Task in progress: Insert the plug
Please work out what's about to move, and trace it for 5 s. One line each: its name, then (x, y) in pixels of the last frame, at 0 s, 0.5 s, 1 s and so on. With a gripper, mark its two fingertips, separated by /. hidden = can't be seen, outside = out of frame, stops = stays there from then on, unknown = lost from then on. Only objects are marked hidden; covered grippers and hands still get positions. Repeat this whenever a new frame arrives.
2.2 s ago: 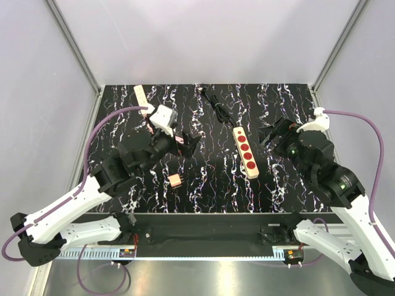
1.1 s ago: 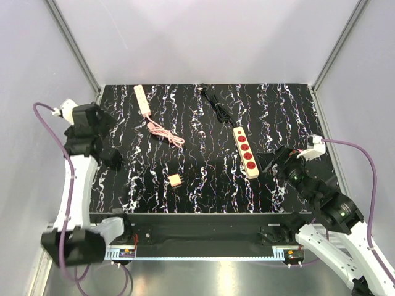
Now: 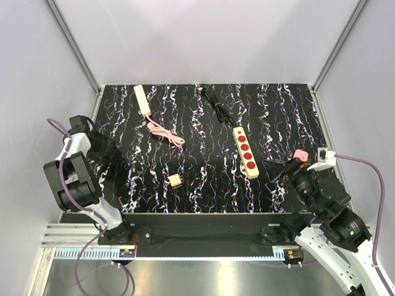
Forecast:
black cube plug adapter: (111, 158) (131, 150) (159, 152) (191, 147) (194, 155) (198, 164) (199, 164) (201, 164) (210, 162) stops
robot's left gripper: (108, 159)/(114, 147) (123, 151)/(133, 143) (146, 151)/(158, 147) (183, 145)/(194, 148) (188, 162)/(200, 159) (192, 165)/(210, 157) (151, 136)/(167, 125) (151, 148)/(168, 141) (153, 150)/(170, 143) stops
robot's right gripper: (264, 160)/(281, 163) (267, 161)/(284, 164) (269, 160)/(285, 164) (266, 163)/(282, 167) (261, 163)/(278, 169) (253, 164)/(270, 170) (212, 163)/(230, 162) (194, 165)/(209, 157) (220, 162)/(233, 154) (213, 170)/(231, 166) (206, 165)/(221, 160)

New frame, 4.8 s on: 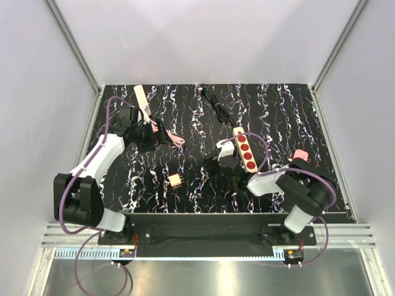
black cube plug adapter: (212, 165) (212, 160) (208, 159) (207, 159) (206, 160) (208, 156) (210, 154) (229, 148) (245, 133) (247, 126) (246, 131)
robot's left gripper: (156, 149)/(172, 142) (161, 150)/(176, 144) (187, 155)/(198, 152) (198, 159)/(207, 152) (206, 161)/(209, 155) (210, 159)/(210, 149) (210, 160)/(210, 146) (190, 130)/(203, 123) (178, 135)/(197, 137) (171, 133)/(190, 134) (168, 133)/(187, 133)
robot's right gripper: (206, 166)/(223, 161) (207, 160)/(220, 155) (207, 167)/(217, 156) (205, 169)/(214, 157) (205, 169)/(213, 157) (206, 164)/(214, 152) (205, 162)/(214, 151) (225, 157)/(237, 152) (244, 138)/(258, 135) (241, 124)/(253, 120) (241, 134)/(253, 130)

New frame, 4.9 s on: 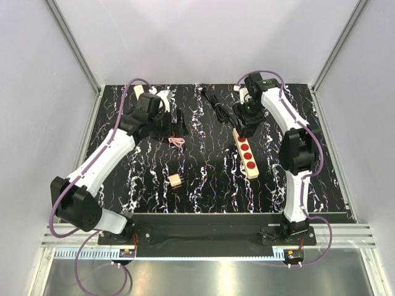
robot's right gripper: (241, 132)/(253, 129) (241, 136)/(252, 133) (240, 137)/(251, 134) (240, 136)/(251, 132) (240, 135)/(251, 132) (240, 135)/(252, 133) (239, 137)/(251, 136) (238, 138)/(250, 136) (238, 140)/(250, 137) (237, 139)/(249, 136) (233, 130)/(251, 126)

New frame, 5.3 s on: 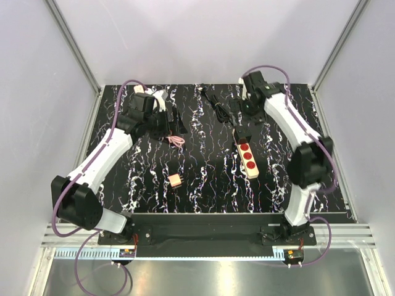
small peach charger plug: (175, 181) (175, 181) (178, 182) (180, 183) (182, 183) (188, 181) (212, 155) (215, 138) (216, 131) (224, 129) (243, 143)
robot's left gripper: (168, 134)/(187, 132) (167, 162)/(185, 164) (169, 178)/(186, 184) (173, 184)/(189, 193) (174, 180)/(189, 189) (182, 181)/(189, 185) (214, 146)/(219, 144) (216, 136)/(217, 129) (217, 132)/(216, 124) (222, 137)/(219, 119) (192, 128)/(204, 118)
robot's right gripper: (235, 127)/(255, 124) (239, 153)/(257, 152) (239, 159)/(256, 156) (240, 162)/(256, 159) (240, 163)/(257, 159) (240, 163)/(257, 160) (236, 149)/(250, 143) (212, 145)/(225, 136) (209, 134)/(217, 129) (220, 129)/(225, 127) (248, 142)/(254, 141)

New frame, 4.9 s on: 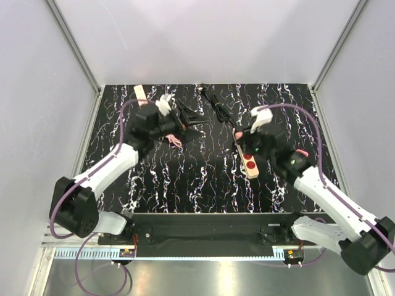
small peach charger plug: (240, 136) (250, 163) (249, 157) (249, 156) (249, 157) (250, 159) (250, 161) (251, 164) stops
robot's left gripper: (202, 133)/(208, 120) (173, 125)/(193, 125) (167, 132)/(187, 134) stops
robot's right gripper: (239, 140)/(244, 139) (247, 163)/(252, 162) (246, 157)/(252, 156) (246, 156)/(251, 155) (246, 155)/(251, 153) (248, 159)/(253, 158) (250, 163)/(254, 162) (249, 163)/(254, 162) (248, 164)/(253, 163) stops

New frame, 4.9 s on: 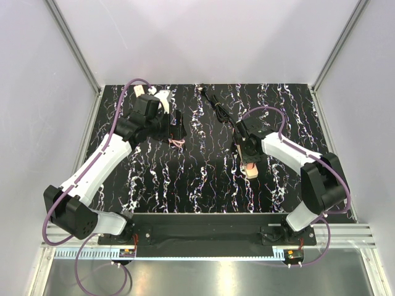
slim pale pink power strip: (142, 100) (142, 100) (142, 100) (142, 100) (142, 100) (143, 100) (147, 108) (151, 123) (152, 128) hidden hidden
bundled pink cord with plug: (166, 134) (166, 134) (166, 134) (166, 134) (166, 134) (167, 135) (175, 143) (185, 158) (189, 163) stops
robot's left gripper: (165, 132)/(186, 134) (165, 132)/(186, 134) (165, 132)/(186, 134) (163, 132)/(183, 133) (137, 129)/(152, 121) (147, 129)/(155, 123) (152, 139)/(158, 135) (168, 164)/(175, 161) (163, 160)/(181, 152) (161, 145)/(181, 146) (159, 142)/(179, 144)
robot's right gripper: (246, 166)/(252, 165) (247, 165)/(252, 165) (238, 166)/(253, 164) (244, 154)/(260, 153) (243, 161)/(258, 159) (243, 164)/(259, 162) (249, 158)/(267, 158) (260, 157)/(280, 160) (274, 155)/(293, 162) (303, 154)/(321, 167) (293, 149)/(308, 162)

